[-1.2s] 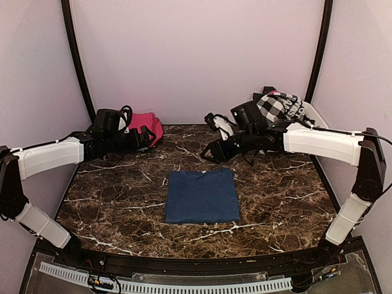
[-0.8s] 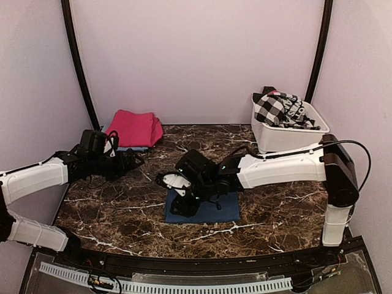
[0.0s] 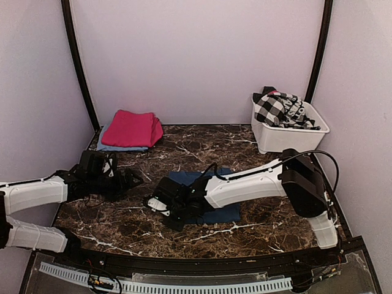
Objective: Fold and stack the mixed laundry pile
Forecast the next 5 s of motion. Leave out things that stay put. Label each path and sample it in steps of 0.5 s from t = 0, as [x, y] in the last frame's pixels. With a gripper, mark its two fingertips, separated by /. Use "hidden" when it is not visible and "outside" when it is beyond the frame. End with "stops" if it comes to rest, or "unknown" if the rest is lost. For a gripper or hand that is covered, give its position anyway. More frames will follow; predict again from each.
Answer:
dark blue folded shirt: [202, 197] [203, 195] [200, 194] [198, 190] [196, 166] [180, 143] [162, 133] [153, 127] [146, 123] [140, 122] [133, 125]
robot's left gripper: [128, 192]/[143, 181] [147, 199]/[159, 185] [167, 197]/[175, 183] [175, 187]/[176, 186] [182, 155]/[183, 154] [164, 128]/[164, 128] [148, 115]/[149, 116] [142, 113]/[143, 113] [131, 106]/[132, 106] [122, 109]/[123, 109] [117, 121]/[119, 121]
robot's right gripper: [169, 220]/[169, 219] [169, 199]/[170, 198] [162, 196]/[162, 195] [161, 203]/[167, 194] [195, 182]/[211, 170] [205, 185]/[220, 174] [205, 185]/[220, 174] [206, 185]/[221, 174] [205, 187]/[221, 175] [201, 183]/[217, 171] [196, 185]/[213, 173]

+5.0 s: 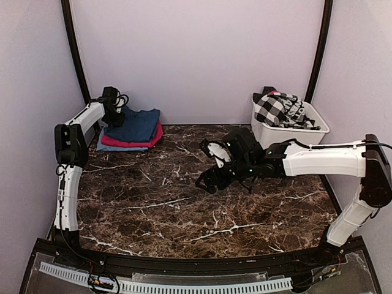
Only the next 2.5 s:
robot's left gripper: [116, 122]/[119, 123] [98, 127]/[109, 128] [83, 124]/[100, 122] [80, 108]/[99, 102] [116, 117]/[137, 114] [134, 177]/[154, 176]
robot's right gripper: [196, 184]/[213, 173] [198, 181]/[215, 169] [228, 156]/[248, 148] [251, 141]/[272, 136] [255, 122]/[275, 119] [240, 169]/[256, 168]

